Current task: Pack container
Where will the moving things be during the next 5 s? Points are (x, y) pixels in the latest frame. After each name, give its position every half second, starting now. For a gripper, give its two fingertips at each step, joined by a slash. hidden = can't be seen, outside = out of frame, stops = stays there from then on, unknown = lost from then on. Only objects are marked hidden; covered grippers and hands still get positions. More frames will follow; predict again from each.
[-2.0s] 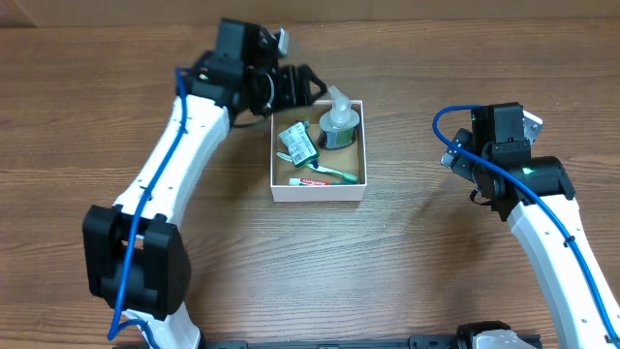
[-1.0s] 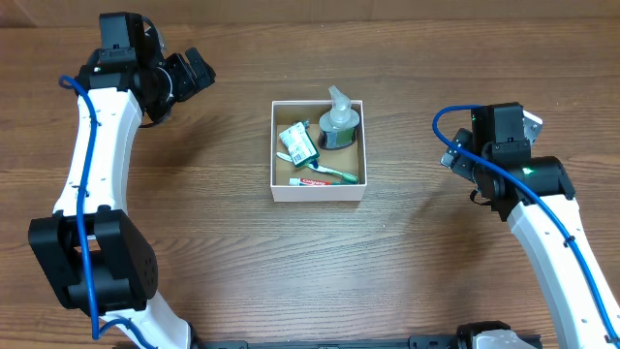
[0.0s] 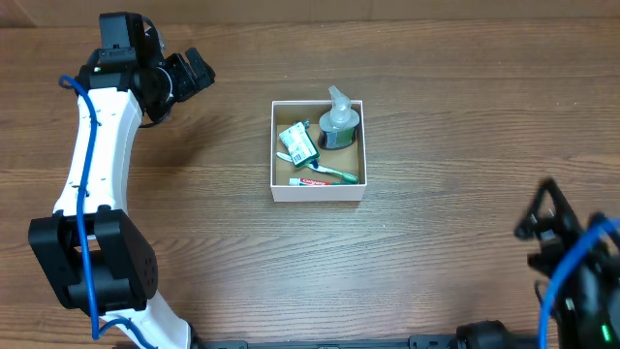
robot's left gripper: (177, 98)/(213, 72) (176, 98)/(213, 72) (176, 98)/(213, 72) (176, 98)/(213, 72) (176, 98)/(213, 72) (176, 98)/(213, 72) (178, 97)/(215, 72) (221, 73)/(279, 77) (39, 263)/(120, 332) outside outside
robot's right gripper: (543, 179)/(591, 210) (544, 220)/(588, 236) (467, 186)/(511, 184) (443, 192)/(492, 187) (436, 198)/(485, 194) stops

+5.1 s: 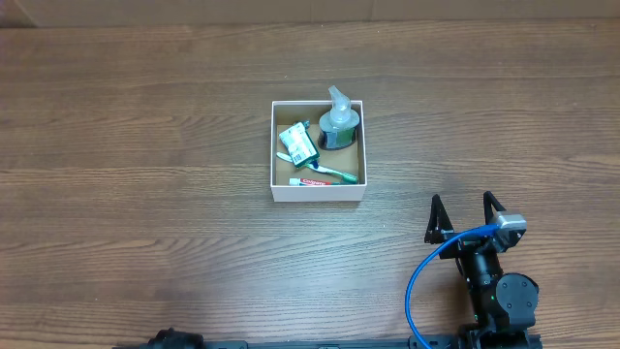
robot's left gripper: outside (81, 270)/(160, 277) (164, 190)/(225, 206) (174, 200)/(227, 210) (145, 208)/(197, 202) stops

